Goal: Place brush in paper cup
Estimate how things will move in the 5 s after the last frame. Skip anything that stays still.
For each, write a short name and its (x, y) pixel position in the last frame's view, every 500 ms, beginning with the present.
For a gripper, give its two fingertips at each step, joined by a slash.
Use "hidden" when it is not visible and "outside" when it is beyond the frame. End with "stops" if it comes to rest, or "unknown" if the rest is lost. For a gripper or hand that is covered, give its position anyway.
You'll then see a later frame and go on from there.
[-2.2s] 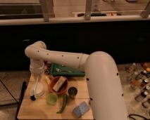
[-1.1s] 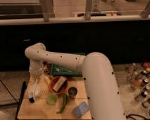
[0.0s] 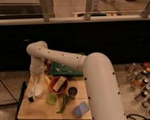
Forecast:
white dish brush with black bristles: (34, 90) (34, 90) (34, 90) (36, 90) (42, 89) (48, 87) (49, 86) stops
white paper cup: (38, 90) (37, 90) (37, 90) (36, 90) (31, 91) hidden hidden hidden hidden hidden hidden
robot's right gripper: (37, 85)/(36, 84) (36, 85)/(35, 85) (41, 85)/(32, 85) (46, 85)/(28, 83) (46, 85)/(28, 83) (46, 85)/(29, 83) (47, 84)/(29, 82) (47, 84)/(29, 82) (47, 84)/(28, 82) stops

